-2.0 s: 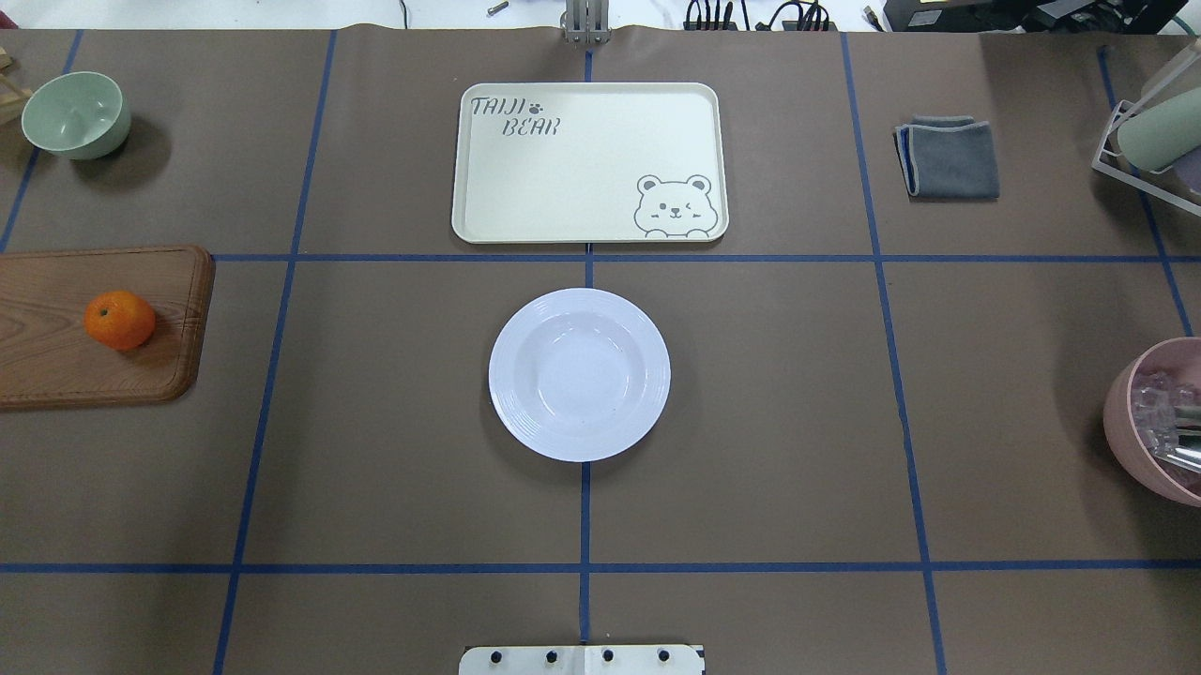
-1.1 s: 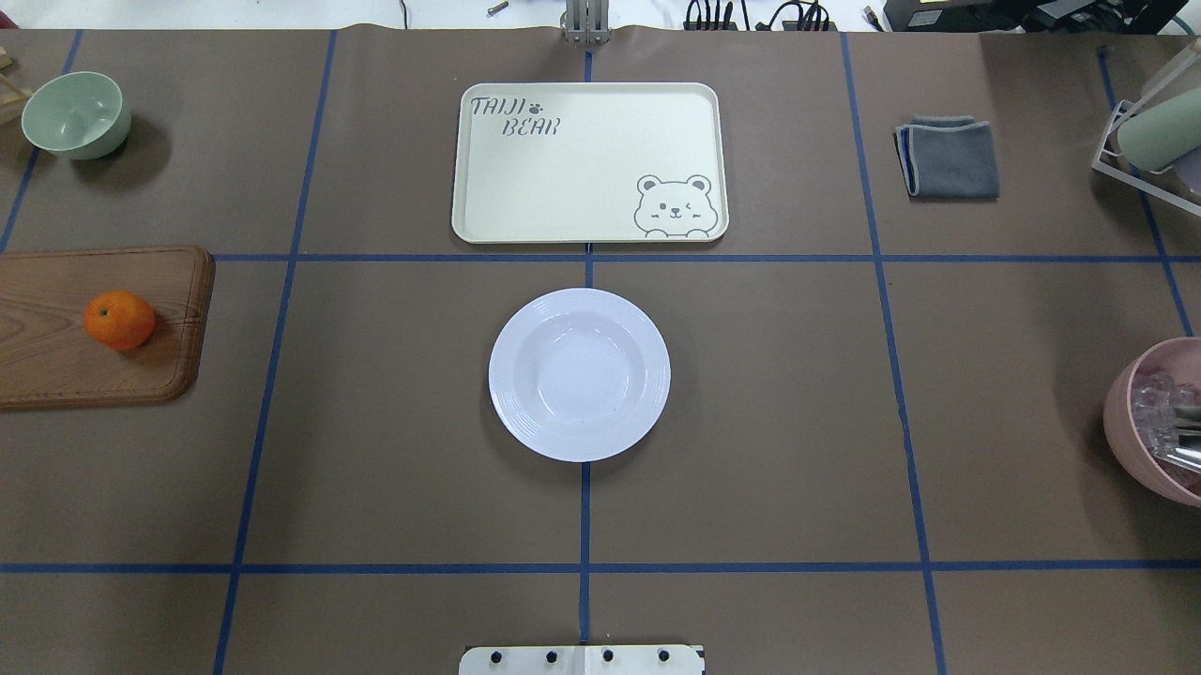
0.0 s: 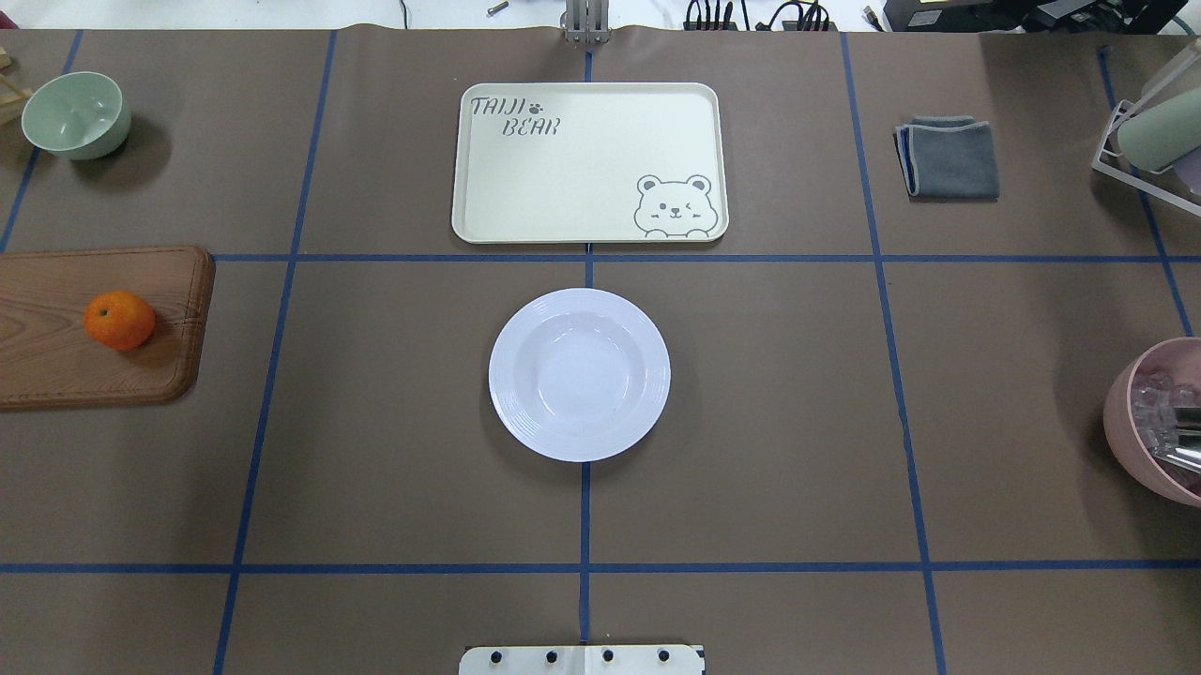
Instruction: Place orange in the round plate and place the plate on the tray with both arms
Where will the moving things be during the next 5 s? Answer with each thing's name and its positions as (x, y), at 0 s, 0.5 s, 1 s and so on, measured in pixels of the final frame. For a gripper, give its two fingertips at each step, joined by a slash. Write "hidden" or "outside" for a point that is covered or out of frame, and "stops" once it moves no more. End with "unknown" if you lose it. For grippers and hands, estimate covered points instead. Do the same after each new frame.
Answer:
orange: (120, 321) (120, 321) (120, 321) (120, 321) (120, 321) (125, 321) (158, 302) (280, 260) (467, 311) (561, 364) (585, 377)
robot's left gripper: outside outside (6, 272)/(72, 279) (54, 310)/(122, 317) (75, 317)/(142, 326) (109, 309)/(160, 317) (143, 291)/(193, 299) (271, 245)/(325, 244) (442, 306)/(500, 300) (545, 367)/(601, 358) (560, 374)/(614, 365)
robot's right gripper: outside (1182, 190)/outside (1046, 246)/(1119, 249) (1009, 274)/(1084, 276) (1009, 274)/(1083, 277) (1009, 275)/(1083, 277) (1006, 274)/(1080, 276) (995, 269)/(1068, 271) (938, 251)/(1009, 263) (873, 246)/(939, 272) (845, 264)/(910, 290)

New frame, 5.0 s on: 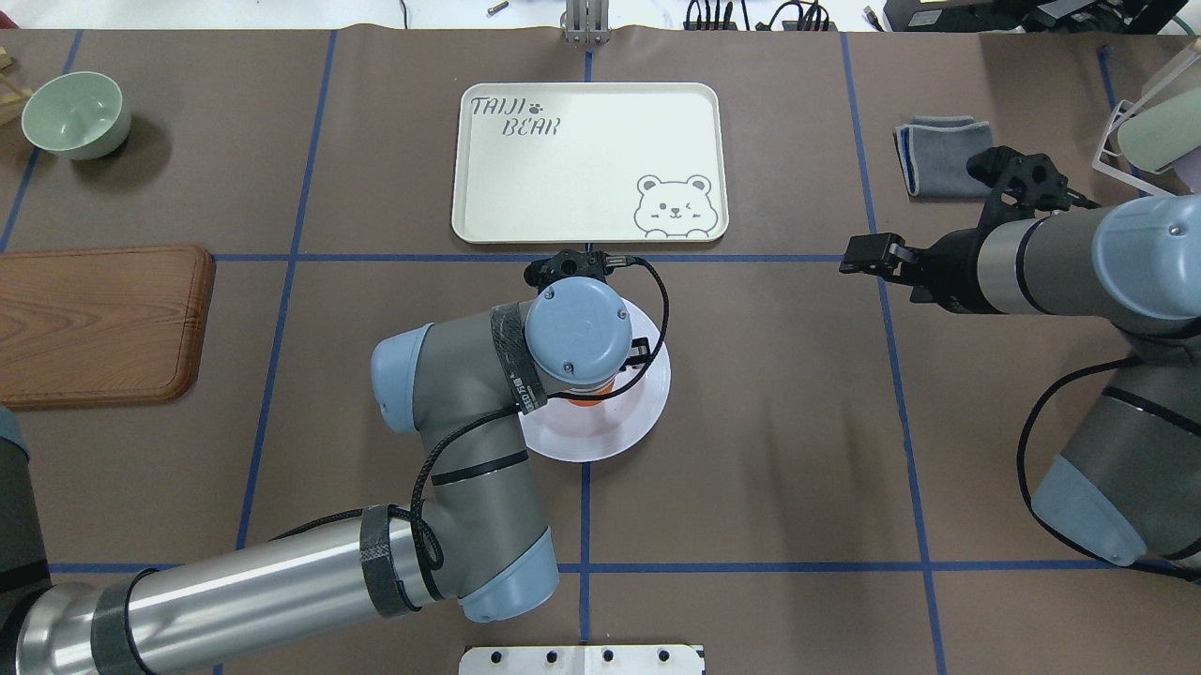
orange: (585, 377) (586, 372) (587, 364) (587, 364) (587, 364) (587, 364) (587, 361) (587, 353) (587, 344) (591, 330) (596, 307)
round white plate: (580, 375) (580, 375) (580, 375) (580, 375) (580, 375) (580, 375) (579, 373) (578, 366) (577, 358) (579, 349) (584, 330)
robot's left gripper: (560, 374)/(614, 365) (547, 361)/(618, 351) (415, 274)/(490, 274) (194, 190)/(272, 206) outside/(1, 171) outside outside stops
robot's right gripper: (845, 264)/(910, 290) (797, 286)/(859, 318) (751, 312)/(801, 357) (697, 332)/(737, 386) (673, 342)/(711, 398) (656, 358)/(691, 410) (640, 375)/(671, 420) (627, 380)/(658, 423) (625, 384)/(647, 414) (632, 375)/(639, 387) (638, 344)/(641, 349)

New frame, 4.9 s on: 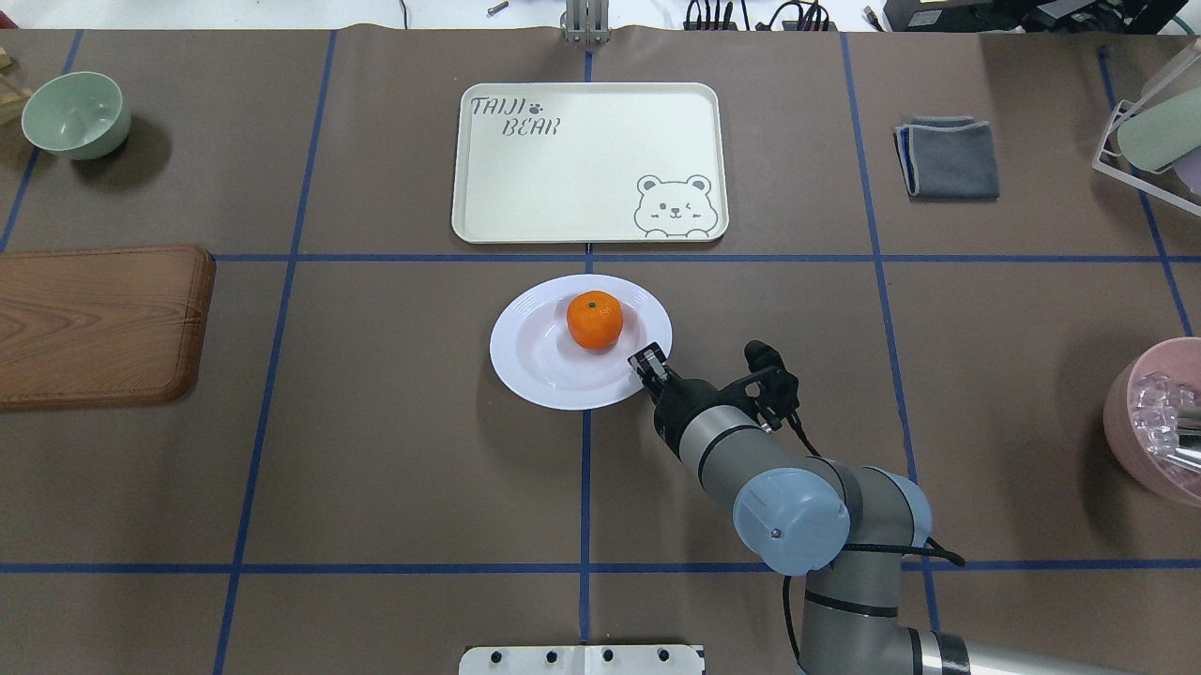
orange: (595, 319) (598, 279) (610, 199) (596, 158) (582, 129) (570, 128) stops
round white plate: (582, 341) (589, 303) (604, 223) (590, 178) (579, 146) (578, 143) (582, 152) stops
robot's right gripper: (636, 355)/(641, 363) (647, 314)/(649, 319) (659, 251)/(661, 256) (646, 184)/(648, 189) (615, 167)/(617, 172) (618, 161)/(622, 169) (624, 153)/(665, 194) (705, 145)/(767, 166) (890, 110)/(961, 106) (1129, 116)/outside outside

